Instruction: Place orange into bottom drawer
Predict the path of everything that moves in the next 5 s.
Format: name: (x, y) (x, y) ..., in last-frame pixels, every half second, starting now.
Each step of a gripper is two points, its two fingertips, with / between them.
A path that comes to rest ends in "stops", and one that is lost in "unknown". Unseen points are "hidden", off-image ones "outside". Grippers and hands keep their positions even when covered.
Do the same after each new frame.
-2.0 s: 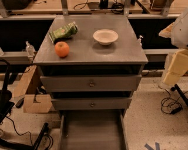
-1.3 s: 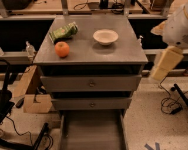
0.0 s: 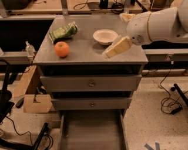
orange: (62, 49) (62, 49) (62, 49) (62, 49) (62, 49) (61, 50) (57, 51) (56, 54) stops
robot gripper: (105, 56)/(121, 16) (96, 56)/(111, 17) (83, 56)/(95, 20) (71, 58)/(81, 24) (61, 59)/(69, 28) (54, 59)/(61, 34) (52, 57)/(55, 43) (52, 63)/(56, 44) (52, 67)/(60, 37) (50, 63)/(56, 42) (50, 60)/(53, 45)

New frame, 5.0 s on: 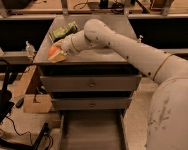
orange: (56, 53) (55, 53) (55, 54) (56, 63) (61, 83) (60, 87) (58, 92) (64, 106) (73, 117) (75, 122) (77, 126)
robot gripper: (50, 60)/(53, 45) (50, 60)/(53, 45) (48, 63)/(52, 46) (47, 72)/(53, 53) (51, 90)/(59, 73) (50, 94)/(58, 77) (49, 99)/(56, 82) (57, 114)/(62, 97) (67, 125)/(70, 110) (69, 128)/(73, 114) (72, 132)/(75, 119)

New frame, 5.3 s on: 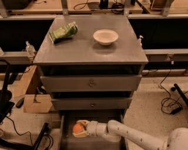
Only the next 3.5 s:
orange: (78, 129) (81, 130) (83, 131) (87, 132) (91, 134) (93, 135) stops
robot gripper: (73, 134)/(77, 122) (76, 135)/(79, 123) (79, 136)/(82, 125) (82, 138)/(85, 127) (87, 139)/(90, 128) (89, 140)/(91, 130) stops

